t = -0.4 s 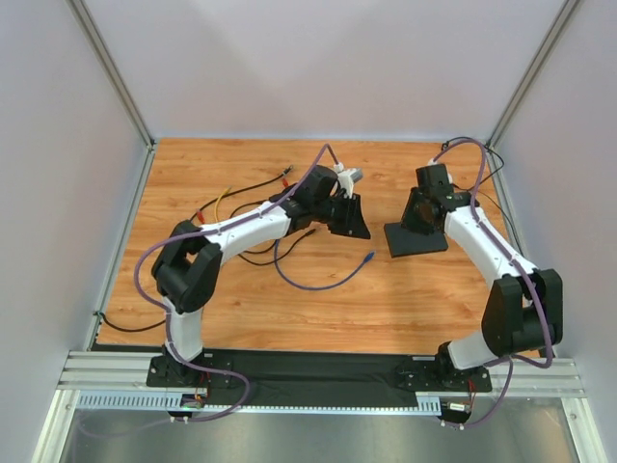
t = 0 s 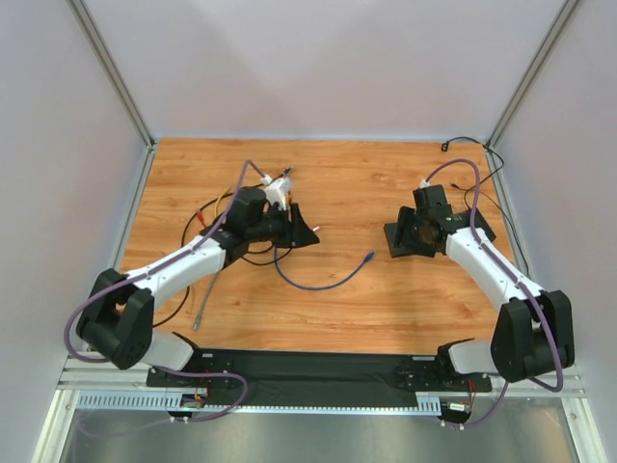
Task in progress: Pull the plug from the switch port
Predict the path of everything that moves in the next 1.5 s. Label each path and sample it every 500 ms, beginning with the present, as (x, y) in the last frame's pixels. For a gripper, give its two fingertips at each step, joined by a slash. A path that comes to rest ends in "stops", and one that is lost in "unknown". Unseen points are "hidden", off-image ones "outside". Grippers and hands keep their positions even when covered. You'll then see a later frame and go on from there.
robot's left gripper: (309, 239)/(319, 239) (275, 266)/(278, 263) (256, 257)/(257, 267) (250, 274)/(258, 272)
robot's right gripper: (394, 246)/(411, 251) (374, 265)/(395, 274) (395, 258)/(407, 267) (399, 260)/(411, 272)

